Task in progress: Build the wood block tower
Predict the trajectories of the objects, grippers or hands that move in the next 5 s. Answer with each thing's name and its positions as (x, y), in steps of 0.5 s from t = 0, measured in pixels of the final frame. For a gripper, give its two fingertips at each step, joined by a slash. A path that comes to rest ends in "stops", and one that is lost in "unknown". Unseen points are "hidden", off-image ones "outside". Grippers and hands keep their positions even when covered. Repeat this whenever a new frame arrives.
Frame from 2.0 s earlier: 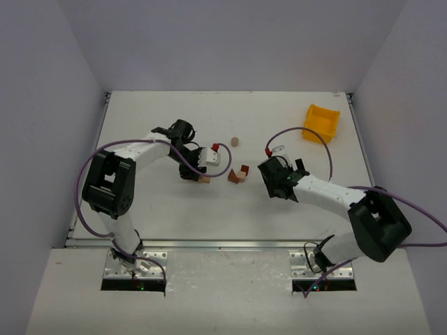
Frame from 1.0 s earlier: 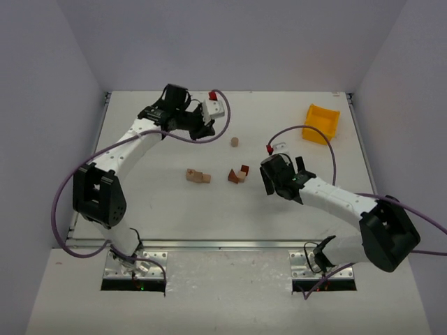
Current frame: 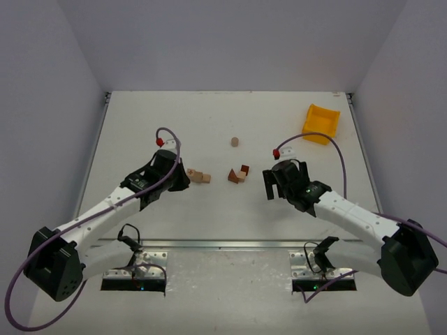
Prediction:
robot's left gripper: (189, 181)/(189, 181) (197, 185)/(197, 185) (196, 189)/(196, 189) (196, 188)/(196, 188) (195, 188)/(195, 188) (197, 185)/(197, 185) (197, 185)/(197, 185) (185, 163)/(185, 163) (170, 160)/(170, 160) (178, 168)/(178, 168) (179, 170)/(179, 170)
robot's right gripper: (271, 188)/(295, 184) (272, 187)/(297, 183) (274, 187)/(299, 184) (275, 186)/(300, 184) (276, 186)/(301, 184) (276, 186)/(301, 184) (277, 186)/(301, 184) (263, 188)/(266, 187) (220, 179)/(220, 179) (208, 177)/(208, 176) (205, 175)/(205, 175)

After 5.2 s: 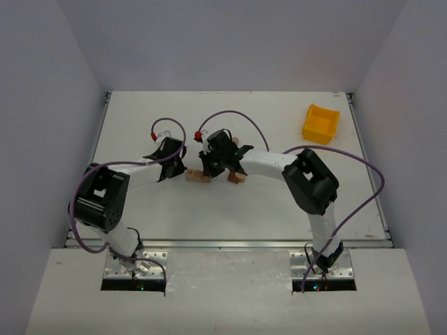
light wood cube: (241, 177) (241, 177) (241, 177) (241, 177) (241, 177) (241, 177) hidden hidden (214, 176) (212, 175) (209, 175)
robot's left gripper: (179, 170)/(179, 170) (179, 170)/(179, 170) (173, 159)/(174, 159) (148, 149)/(171, 138) (149, 153)/(172, 143) (152, 154)/(174, 145) stops
robot's right gripper: (204, 174)/(204, 174) (204, 173)/(204, 173) (217, 161)/(225, 157) (236, 169)/(260, 167) (235, 170)/(258, 173) (237, 171)/(256, 174) (240, 175)/(253, 176) (244, 175)/(250, 175) (222, 177)/(225, 172) (207, 179)/(208, 173) (207, 178)/(208, 173)

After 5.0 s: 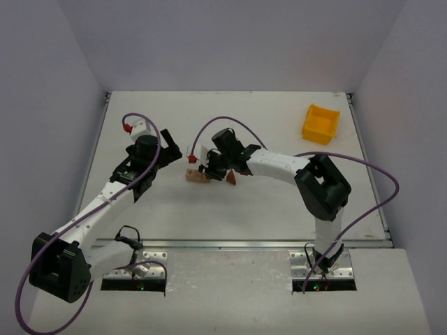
robot's right gripper: (207, 177)/(208, 172) (207, 177)/(209, 172) (206, 176)/(207, 171) (206, 176)/(208, 171) (206, 176)/(207, 171) (206, 177)/(207, 171) (205, 177)/(207, 171) (205, 178)/(207, 171) (204, 181)/(207, 169) (203, 180)/(207, 165) (212, 179)/(223, 159)

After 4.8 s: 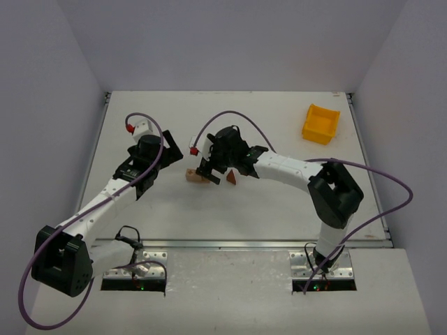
robot's right gripper: (204, 177)/(211, 155) (220, 171)/(220, 170) (215, 173)/(215, 173) (213, 174)/(213, 174) (212, 174)/(213, 174) (212, 174)/(212, 174) (214, 177)/(214, 177) (213, 179)/(213, 178) stops

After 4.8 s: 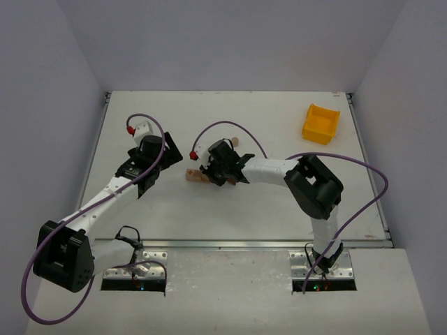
robot's left gripper: (154, 161)/(176, 152) (154, 161)/(177, 152) (154, 161)/(177, 152) (154, 161)/(177, 152) (155, 161)/(178, 152) (165, 161)/(187, 155) (163, 161)/(185, 154) (162, 162)/(184, 156) (161, 163)/(184, 156) (167, 163)/(188, 158) (207, 162)/(217, 182)
robot's right gripper: (211, 181)/(211, 180) (213, 179)/(214, 178) (213, 175)/(213, 174) (212, 174)/(213, 173) (219, 169)/(220, 168) (246, 169)/(270, 162) (239, 193)/(256, 182) (231, 185)/(239, 180) (232, 182)/(234, 180) (229, 182)/(230, 182) (227, 186)/(227, 186)

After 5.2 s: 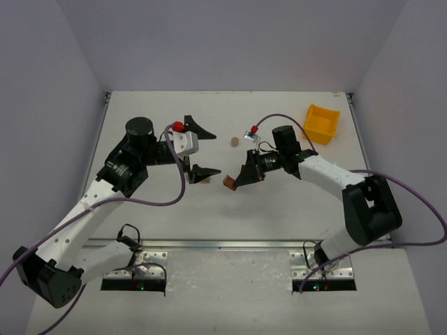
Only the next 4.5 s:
reddish-brown triangular block: (230, 183) (230, 184) (228, 184) (226, 183) (226, 183) (226, 183) (220, 180) (208, 175) (199, 170) (198, 168)
robot's left gripper: (217, 138)/(220, 170) (223, 158)/(211, 183) (225, 170)/(214, 192) (230, 177)/(222, 190) (230, 174)/(224, 185) (227, 178)/(224, 184) (225, 176)/(222, 182) (207, 168)/(205, 174) (198, 167)/(196, 172) (199, 164)/(197, 169)
robot's right gripper: (233, 186)/(234, 186) (234, 186)/(235, 186) (232, 188)/(232, 188) (229, 184)/(229, 184) (228, 183)/(228, 184) (229, 184)/(229, 184) (227, 182)/(230, 184) (241, 170)/(252, 168) (250, 173)/(267, 170) (254, 173)/(271, 170)

